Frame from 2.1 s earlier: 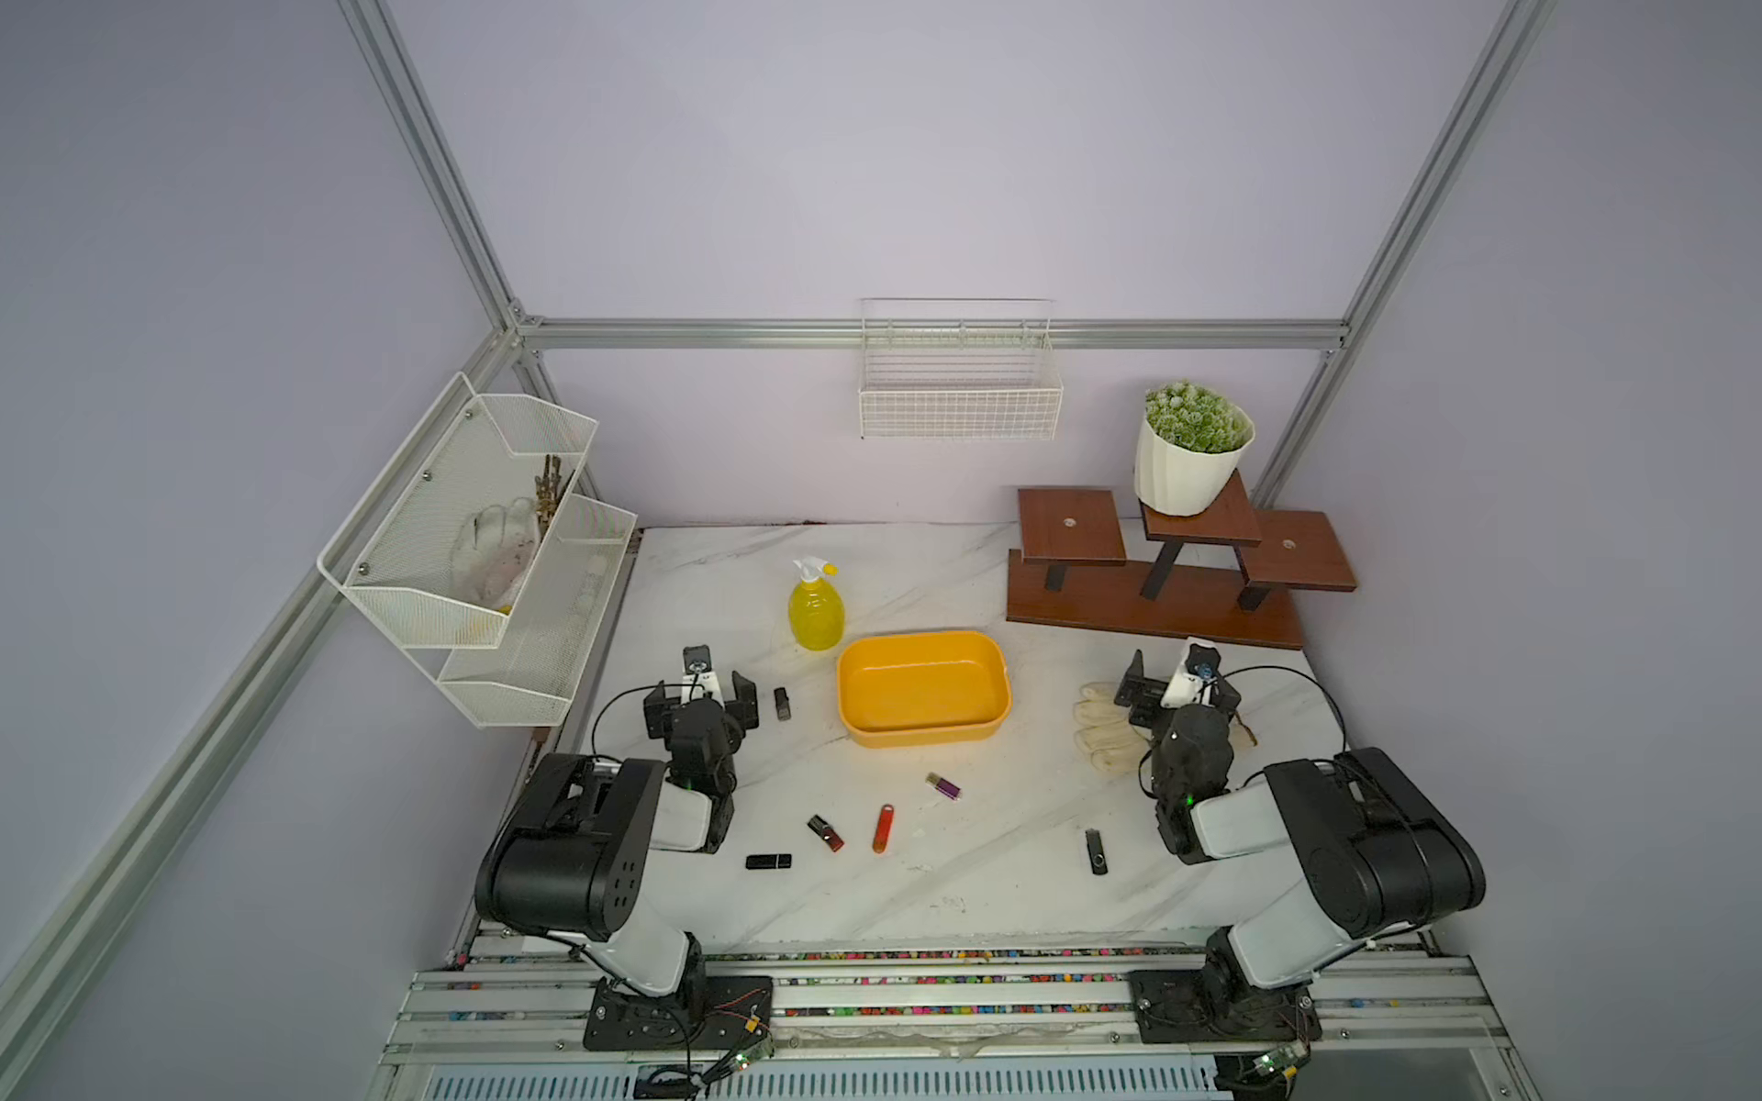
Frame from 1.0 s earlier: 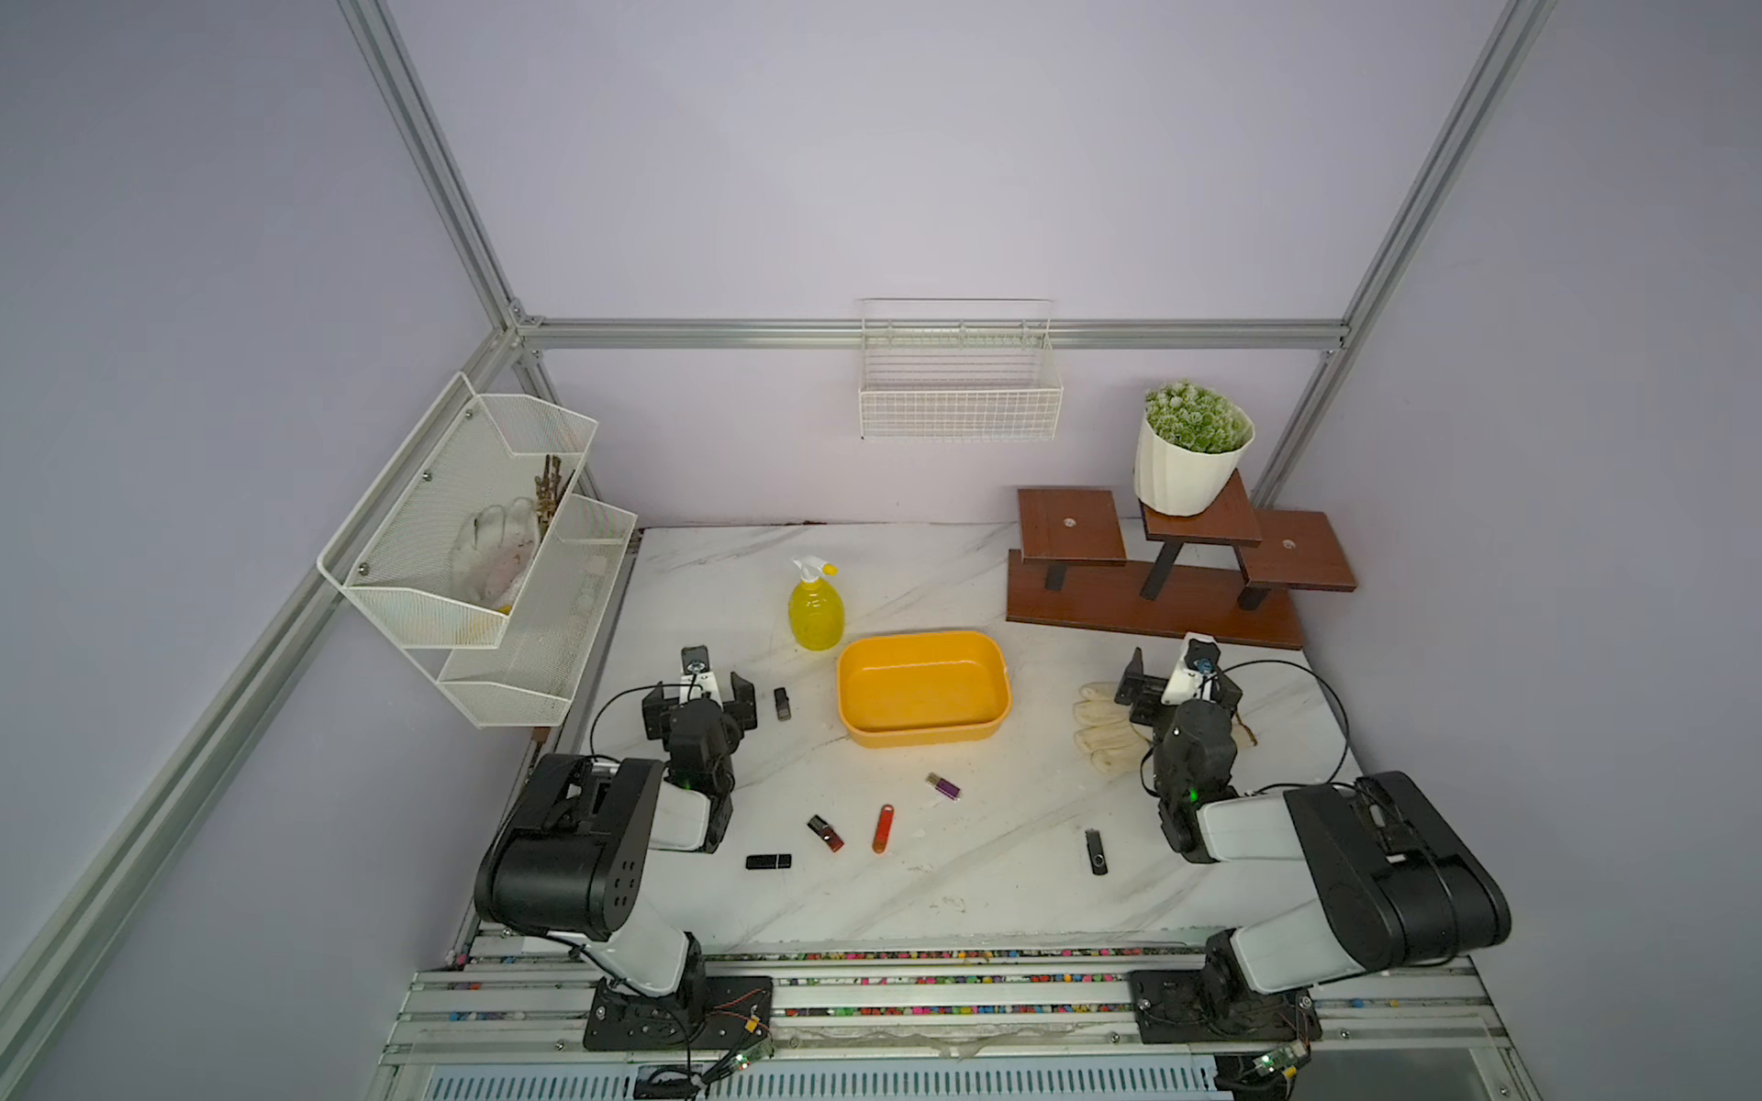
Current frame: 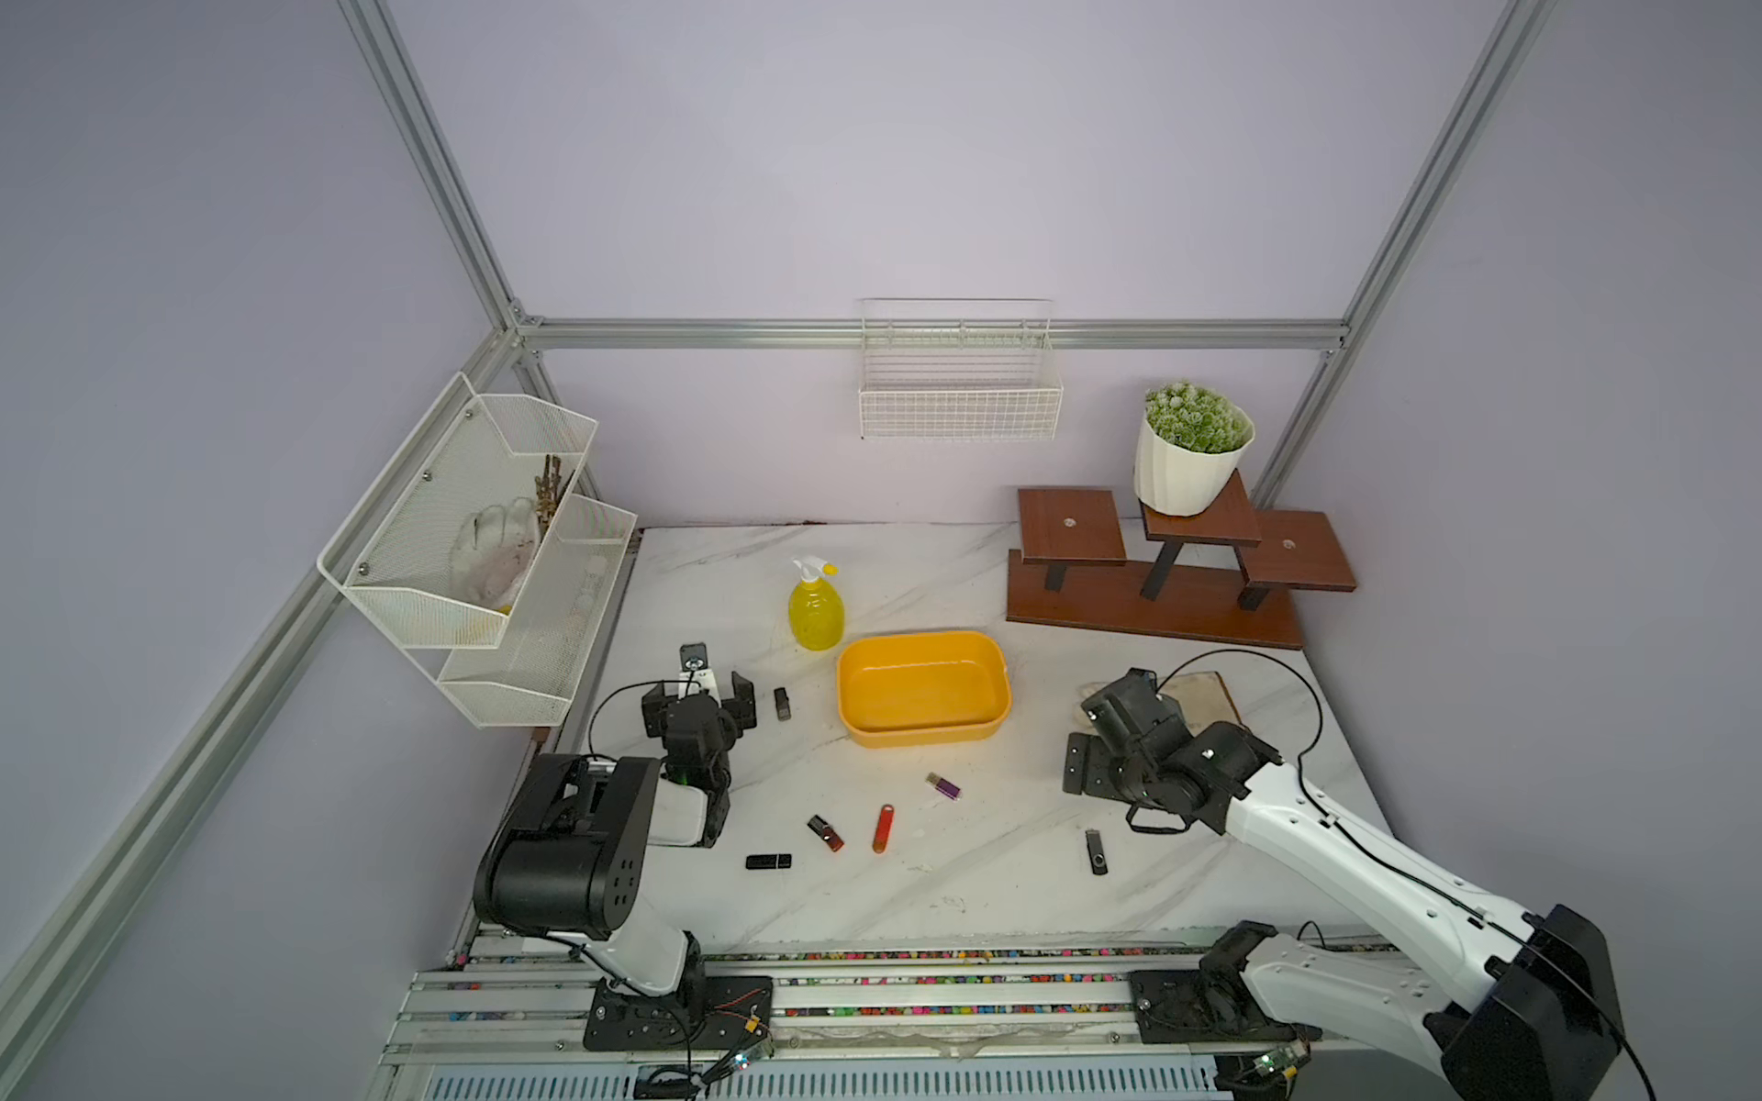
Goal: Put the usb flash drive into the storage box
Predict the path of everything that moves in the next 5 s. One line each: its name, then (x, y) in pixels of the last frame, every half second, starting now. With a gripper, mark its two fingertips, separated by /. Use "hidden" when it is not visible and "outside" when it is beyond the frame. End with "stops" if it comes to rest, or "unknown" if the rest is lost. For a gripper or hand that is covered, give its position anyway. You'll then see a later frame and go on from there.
robot's left gripper: (664, 683)/(732, 675) (664, 683)/(732, 675) (664, 683)/(732, 675) (664, 683)/(732, 675) (664, 683)/(732, 675) (668, 684)/(732, 676) (665, 680)/(734, 673) (682, 601)/(754, 599) (708, 664)/(775, 660) (728, 682)/(793, 674) (744, 690)/(802, 680)
robot's right gripper: (1070, 764)/(1142, 778) (1079, 847)/(1128, 854) (1081, 857)/(1113, 861) (1081, 855)/(1107, 858) (1085, 854)/(1101, 856) (1085, 853)/(1100, 855) (1047, 773)/(1062, 774) (970, 685)/(984, 684) stops

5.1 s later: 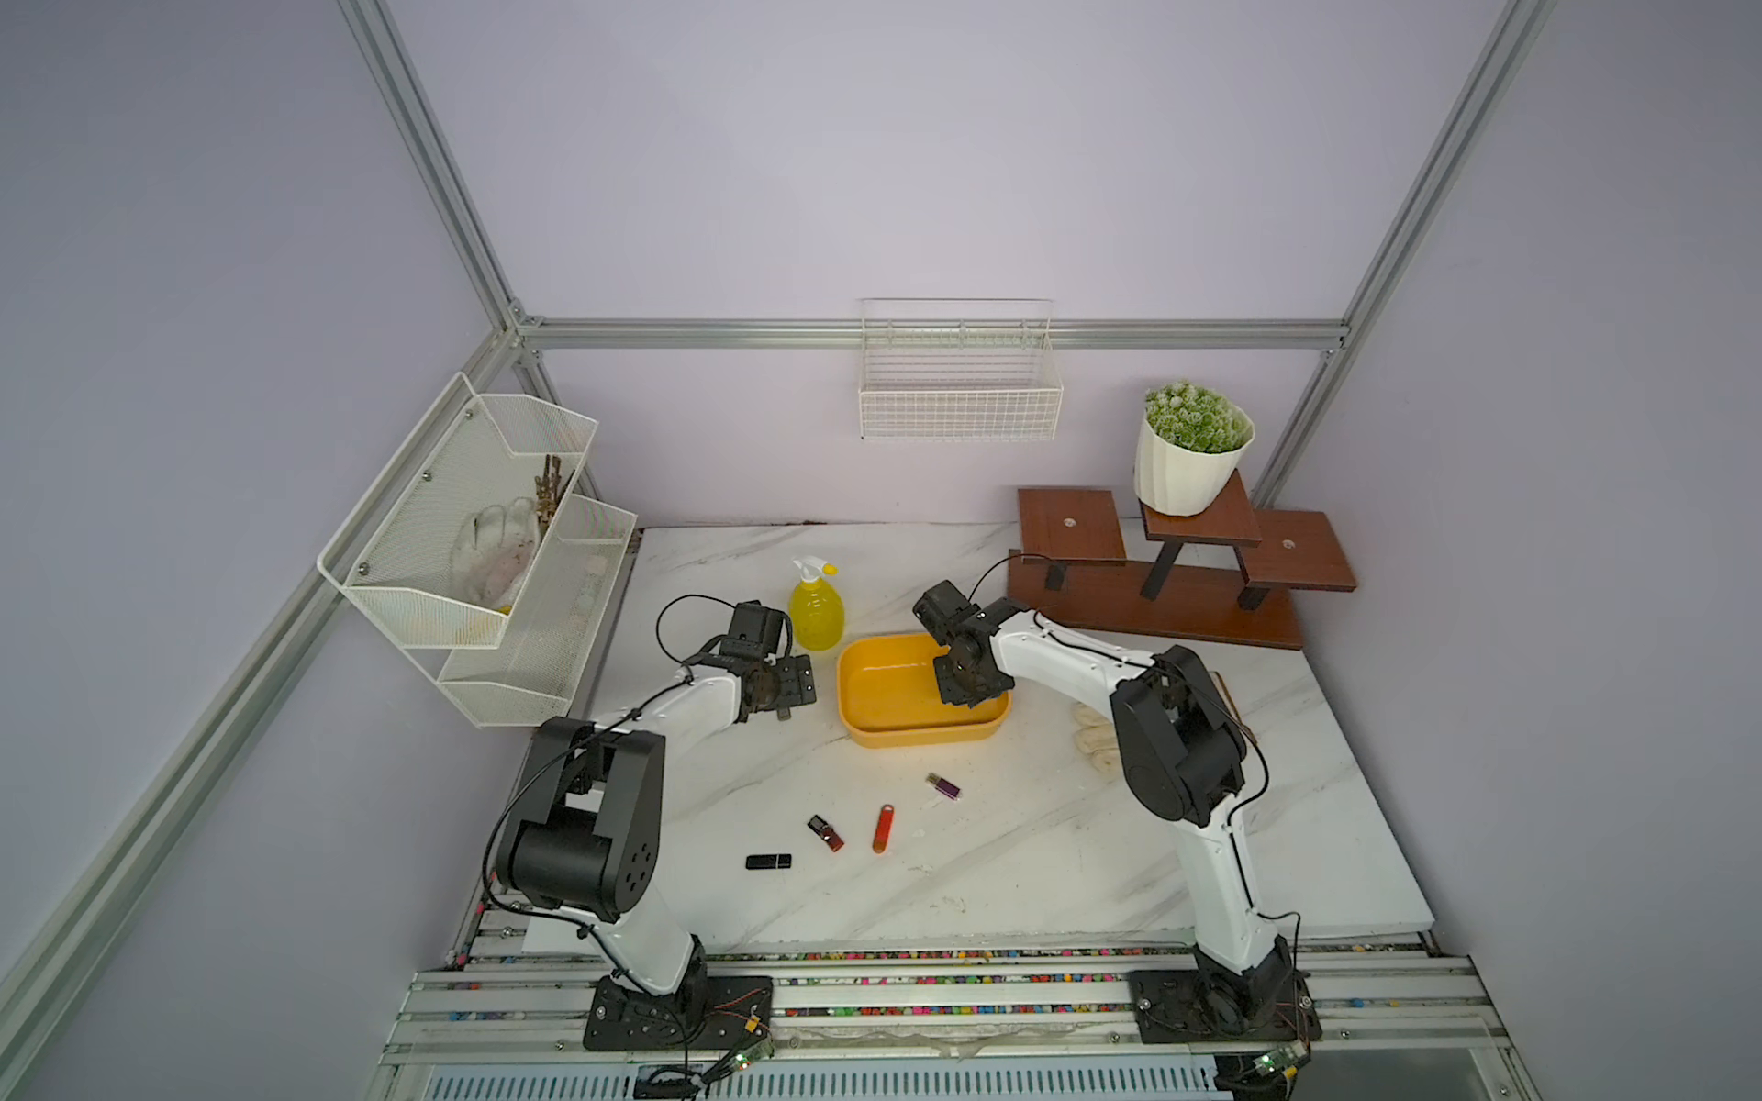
dark gray USB drive: (782, 702) hidden hidden (782, 702) (780, 703) (779, 708) (779, 677) (839, 647) (918, 668) (940, 687) (944, 696)
robot's left gripper: (744, 693)/(803, 682) (752, 697)/(803, 687) (761, 708)/(798, 701) (768, 706)/(792, 701) (772, 707)/(787, 704) (775, 706)/(785, 704) (772, 692)/(782, 690) (827, 617)/(838, 615) (921, 668)/(931, 669) (943, 693)/(953, 694) (937, 689)/(962, 691)
robot's right gripper: (962, 690)/(976, 687) (953, 685)/(985, 678) (972, 615)/(1006, 612) (982, 610)/(1016, 607) (989, 611)/(1023, 608) (995, 609)/(1029, 606) (1011, 603)/(1045, 601) (1061, 592)/(1097, 593) (1095, 611)/(1132, 615) (1098, 617)/(1135, 621) (1093, 626)/(1132, 630)

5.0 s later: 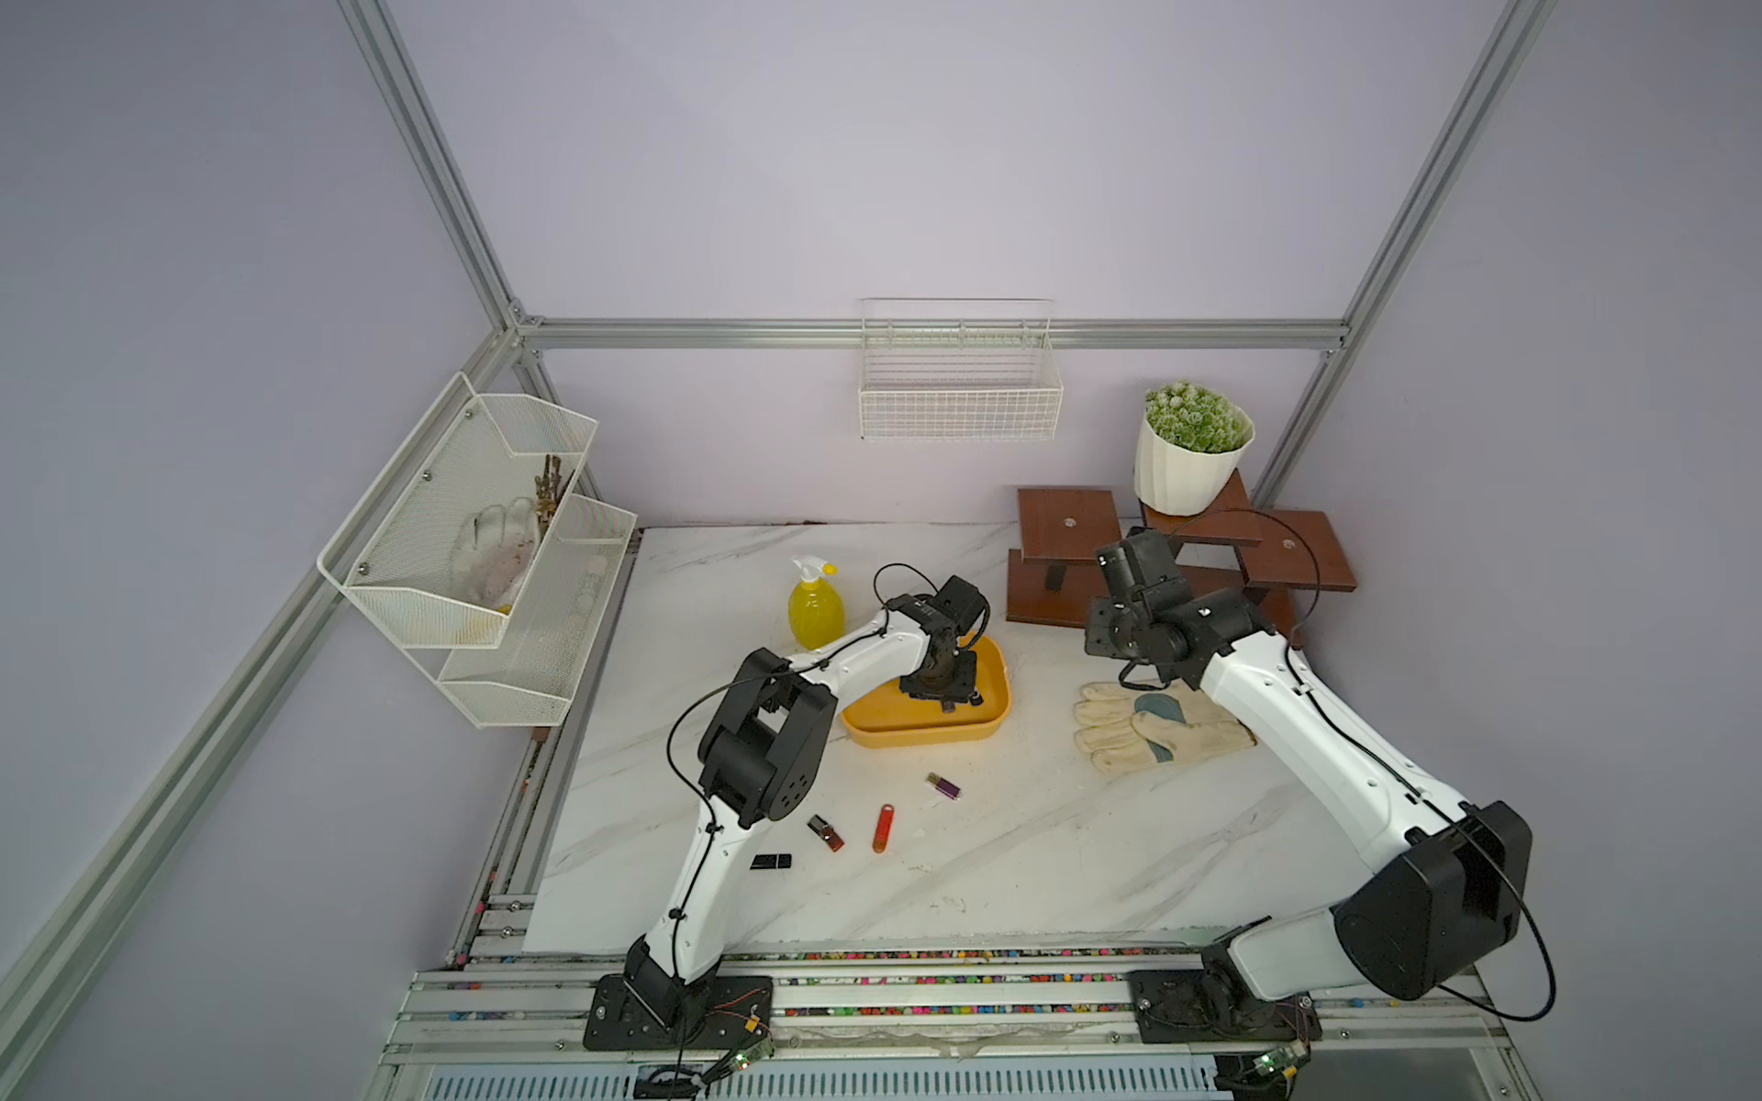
robot's left gripper: (937, 690)/(962, 692) (881, 617)/(920, 617) (770, 785)/(824, 778) (762, 835)/(819, 823) (757, 847)/(815, 834) (757, 847)/(815, 834) (759, 848)/(817, 836) (764, 855)/(822, 843) (766, 854)/(824, 841) (782, 849)/(840, 833) (794, 850)/(847, 828)
robot's right gripper: (1095, 625)/(1133, 630) (1047, 699)/(1088, 698) (969, 790)/(1009, 780) (936, 803)/(971, 787) (928, 789)/(960, 771) (924, 792)/(953, 776) (931, 798)/(954, 784) (933, 797)/(953, 785) stops

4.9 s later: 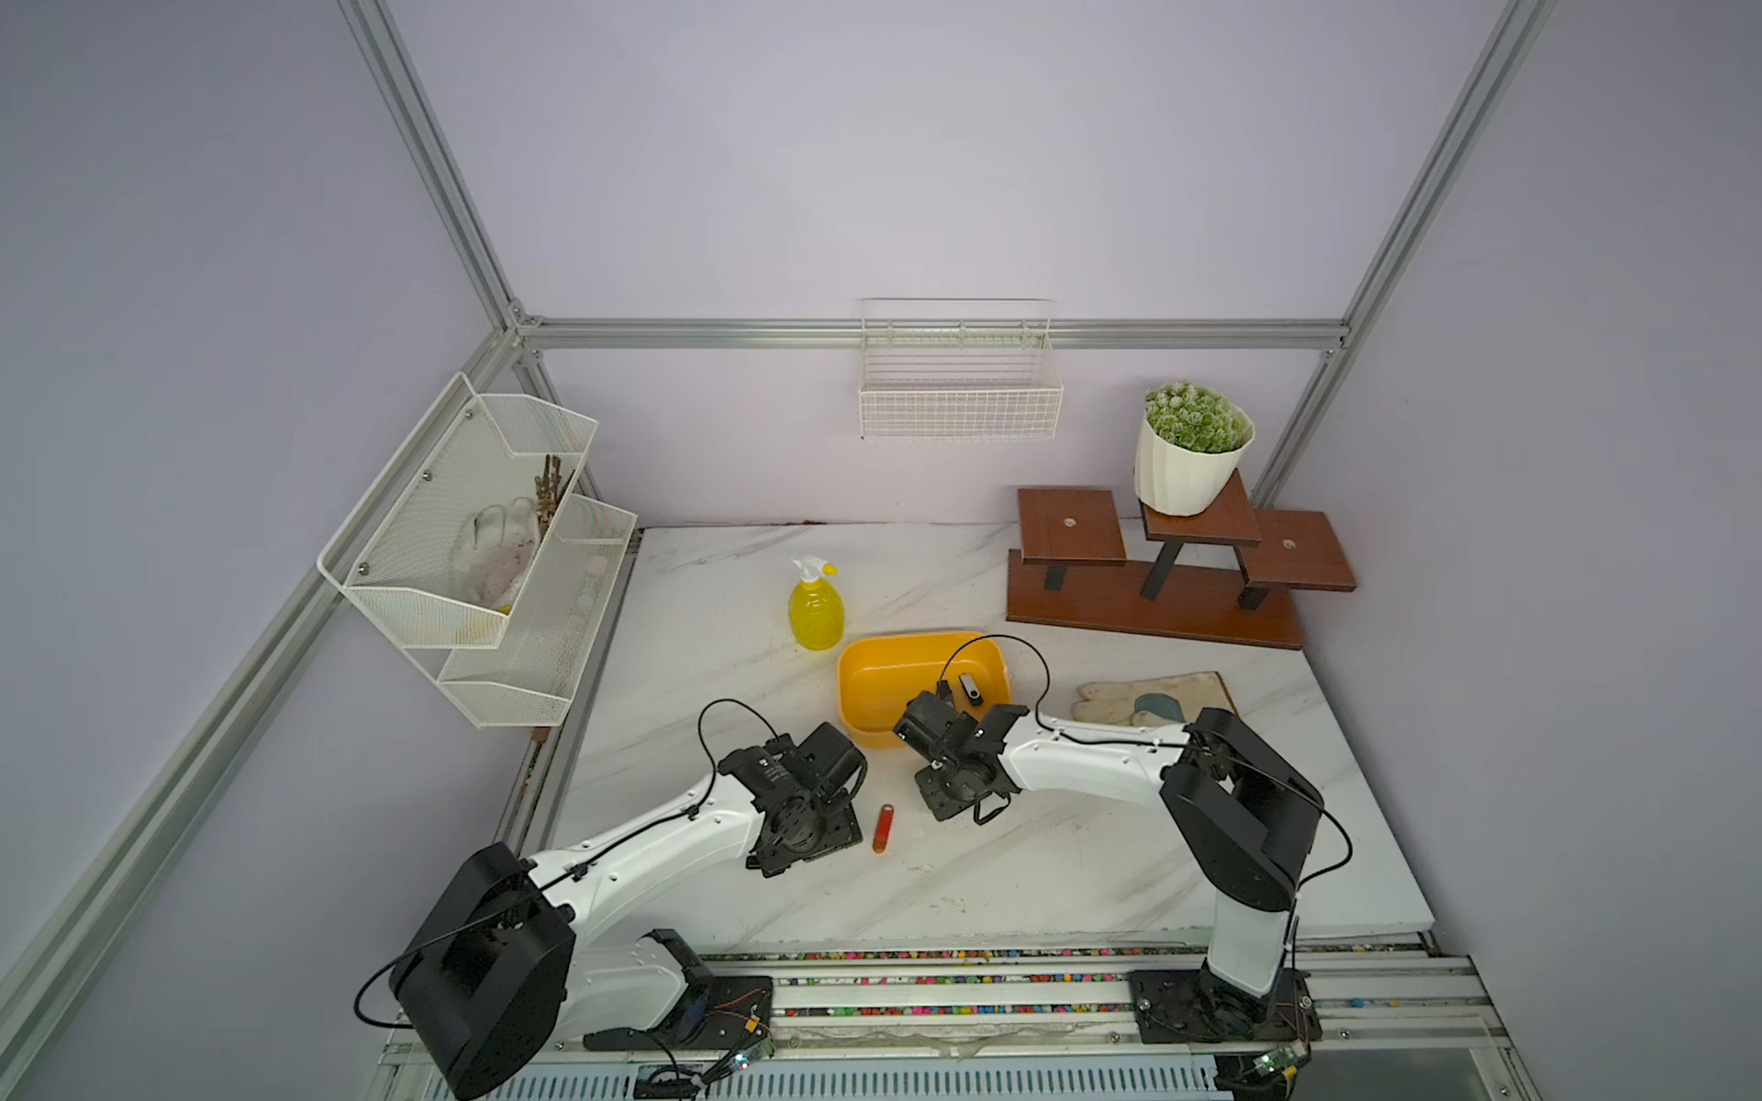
red and black USB drive: hidden (826, 831) (830, 832) (831, 834) (834, 836) (835, 792) (796, 705) (793, 710) (812, 691) (843, 671) (891, 680)
robot's left gripper: (791, 854)/(845, 833) (812, 838)/(853, 820) (819, 836)/(848, 825) (824, 835)/(843, 829) (829, 833)/(839, 831) (842, 785)/(853, 784) (794, 700)/(804, 698) (791, 706)/(802, 705) (811, 686)/(821, 685) (842, 666)/(851, 665) (896, 676)/(905, 676)
robot's right gripper: (943, 793)/(954, 787) (949, 794)/(959, 788) (956, 793)/(966, 788) (957, 791)/(967, 785) (959, 778)/(969, 772) (949, 669)/(961, 666) (924, 673)/(935, 670) (917, 681)/(927, 679) (921, 686)/(934, 682) (927, 676)/(947, 670) (1010, 599)/(1037, 598)

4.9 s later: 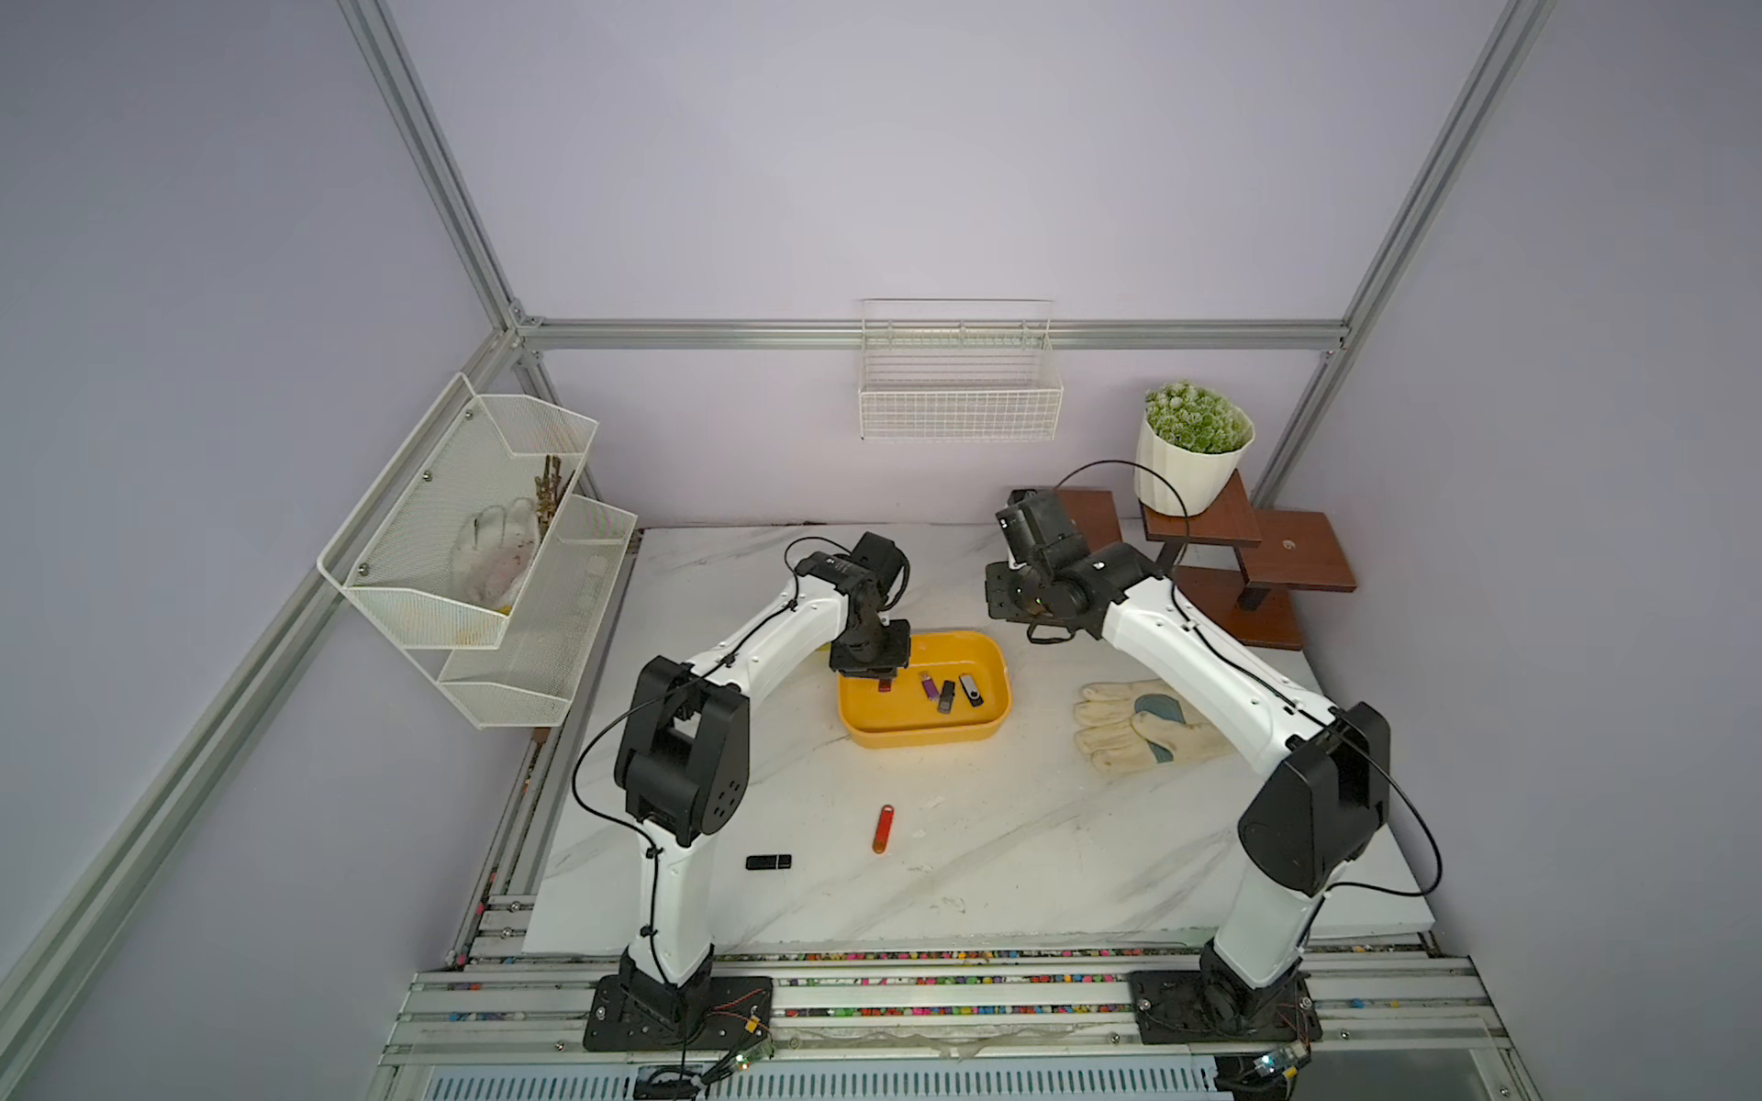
robot's left gripper: (885, 673)/(895, 673) (912, 689)/(920, 689) (906, 691)/(916, 691) (909, 670)/(935, 669) (820, 648)/(861, 644) (761, 776)/(806, 766) (751, 799)/(797, 787) (752, 800)/(799, 788) (754, 820)/(801, 807) (757, 844)/(804, 828) (754, 890)/(798, 859)
robot's right gripper: (993, 590)/(1019, 588) (1027, 632)/(1055, 630) (1030, 631)/(1057, 630) (1030, 655)/(1058, 653) (947, 754)/(979, 747) (878, 829)/(913, 818) (870, 837)/(906, 826) (879, 832)/(908, 822) stops

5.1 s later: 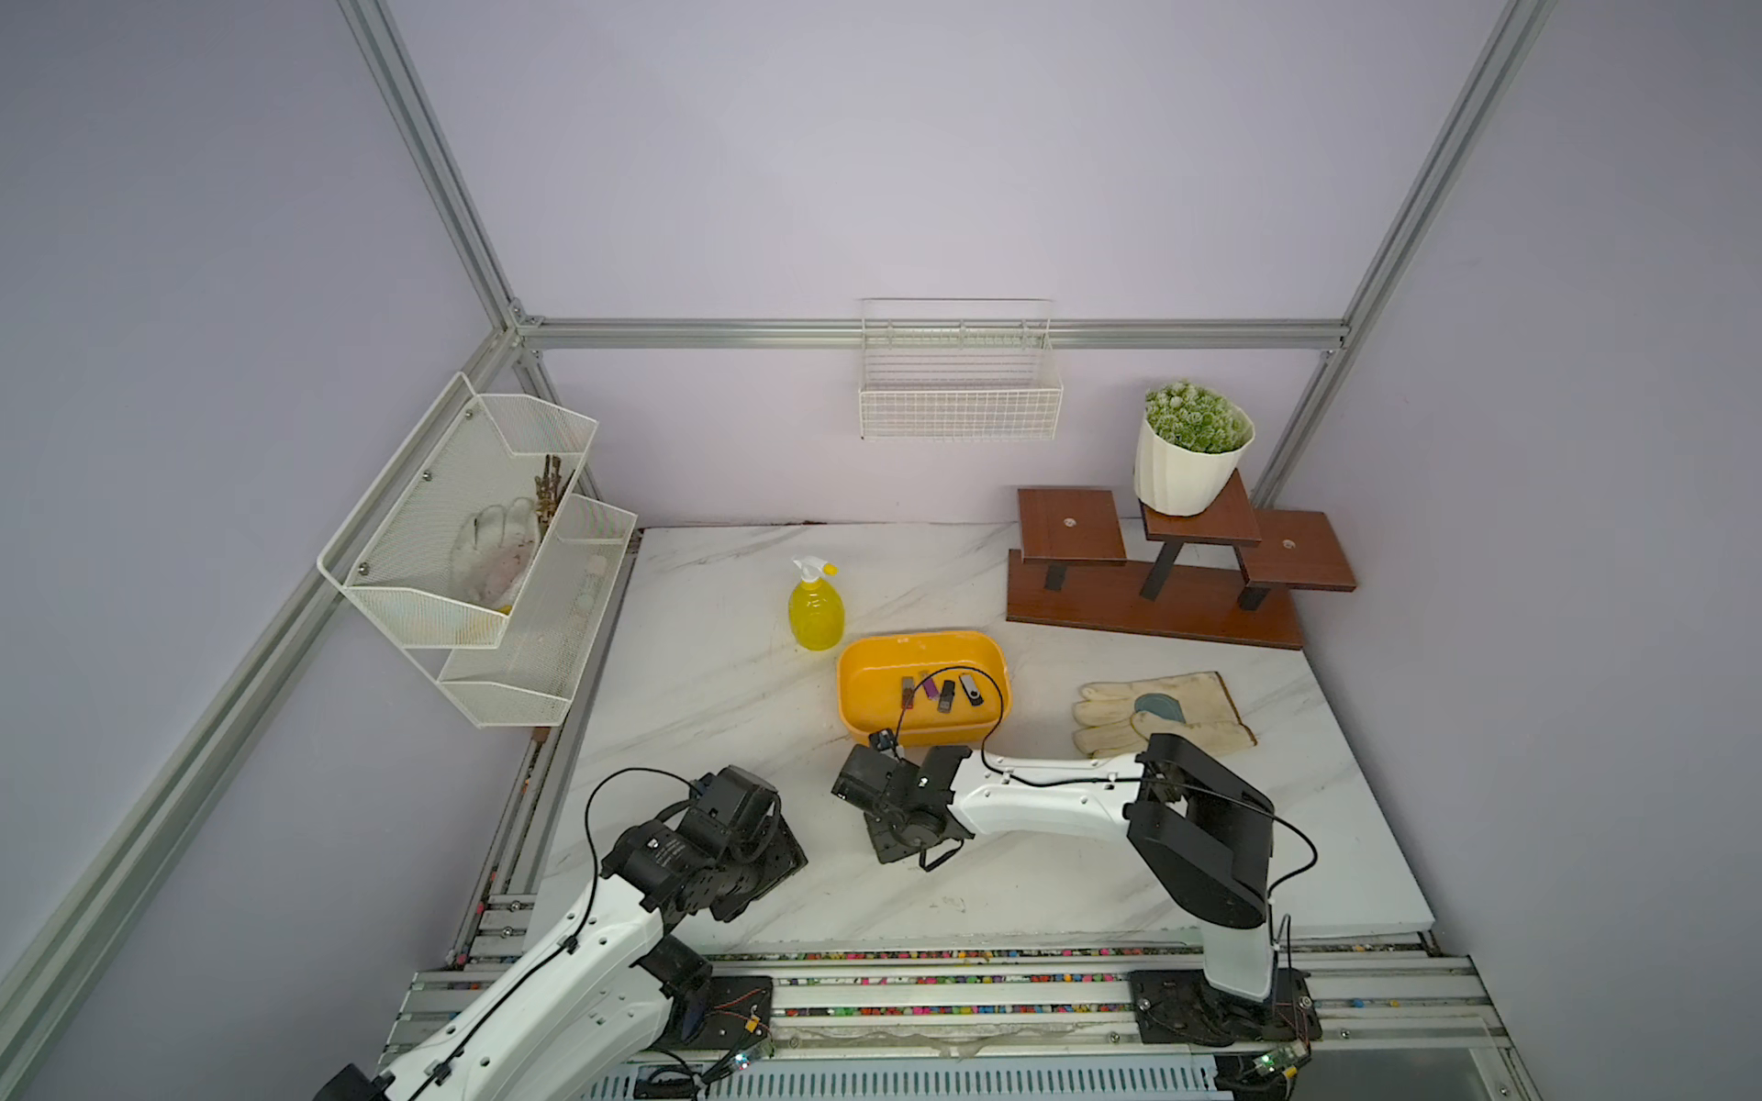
black USB drive: hidden hidden (771, 856) (772, 856) (774, 856) (774, 856) (774, 856) (784, 853) (792, 847) (790, 838) (790, 816)
robot's left gripper: (757, 886)/(800, 853) (754, 889)/(797, 856) (753, 863)/(796, 832) (762, 857)/(795, 837) (765, 858)/(795, 844) (768, 859)/(785, 852) (771, 858)/(782, 853) (778, 853)/(789, 849) (787, 846)/(798, 842) (786, 839)/(797, 836) (787, 809)/(798, 806)
robot's right gripper: (894, 836)/(906, 831) (899, 831)/(911, 827) (903, 832)/(915, 828) (913, 828)/(925, 823) (930, 811)/(943, 807) (933, 809)/(945, 805) (915, 768)/(928, 764) (890, 689)/(903, 686) (881, 685)/(893, 683) stops

